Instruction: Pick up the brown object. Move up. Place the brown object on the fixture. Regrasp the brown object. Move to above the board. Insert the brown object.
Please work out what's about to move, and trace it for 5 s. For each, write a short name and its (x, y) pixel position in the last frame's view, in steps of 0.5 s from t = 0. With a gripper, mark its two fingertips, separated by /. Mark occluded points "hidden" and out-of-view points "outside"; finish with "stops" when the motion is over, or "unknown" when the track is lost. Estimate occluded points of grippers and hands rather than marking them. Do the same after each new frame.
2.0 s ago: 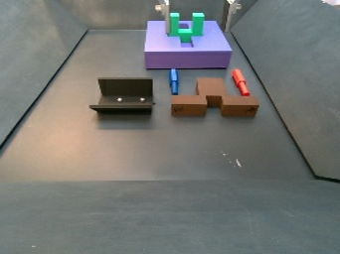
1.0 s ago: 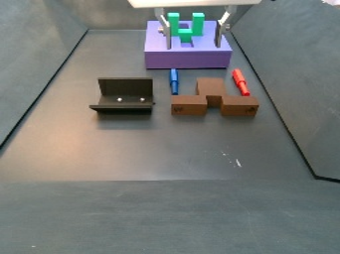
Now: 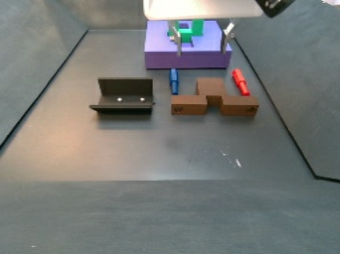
brown T-shaped block: (214, 99) (214, 99) (214, 99) (214, 99) (214, 99) (214, 99) (214, 99) (213, 99) (212, 98) (211, 98) (216, 91)
gripper: (179, 53)/(219, 52) (184, 66)/(220, 66) (187, 73)/(222, 74) (187, 78)/(222, 78) (188, 85)/(221, 85) (189, 88)/(222, 88) (189, 88)/(222, 88) (198, 88)/(213, 88) (198, 88)/(213, 88) (197, 87)/(211, 87) (199, 82)/(214, 82)

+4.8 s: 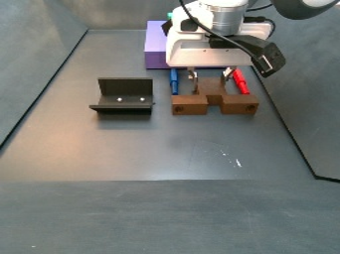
brown T-shaped block: (214, 99) (218, 80) (215, 78) (186, 54) (164, 57) (147, 63) (141, 77) (134, 85) (126, 89) stops
gripper: (198, 87)/(213, 87) (201, 70)/(217, 70) (198, 66)/(215, 67) (176, 40)/(195, 42) (156, 38)/(175, 40) (141, 41)/(159, 43) (131, 51)/(149, 53) (128, 65)/(145, 66) (119, 66)/(136, 67) (121, 67)/(137, 68) (107, 55)/(147, 56)

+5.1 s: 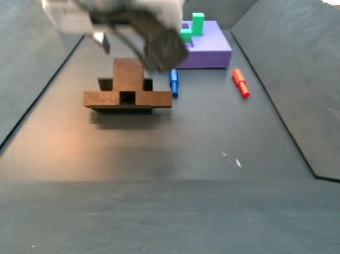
gripper: (107, 50)/(147, 52) (100, 32)/(143, 34) (95, 34)/(138, 35) (93, 35)/(136, 36) (99, 41)/(142, 42) (102, 48)/(144, 48) (104, 57)/(145, 56) (107, 64)/(147, 63) (111, 74)/(149, 73) (108, 76)/(146, 76) (107, 75)/(145, 74)

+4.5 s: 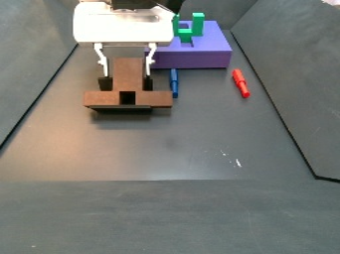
brown T-shaped block: (127, 87) (127, 86) (127, 86) (127, 85) (127, 85) (126, 85) (120, 58) (109, 1) hidden hidden hidden
gripper: (108, 76)/(146, 76) (107, 75)/(145, 74) (109, 78)/(147, 77) (118, 76)/(135, 75) (119, 76)/(136, 76) (117, 76)/(135, 76) (110, 49)/(129, 49) outside outside outside outside

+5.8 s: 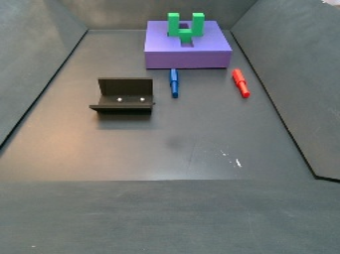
brown T-shaped block: hidden hidden hidden (182, 1) (184, 4) (186, 8) (189, 12) (189, 17) (187, 19) (188, 23) (188, 26)
gripper: outside outside outside outside outside outside outside outside/(188, 1) outside/(185, 4) (186, 5)/(187, 8) (186, 9)/(187, 13)

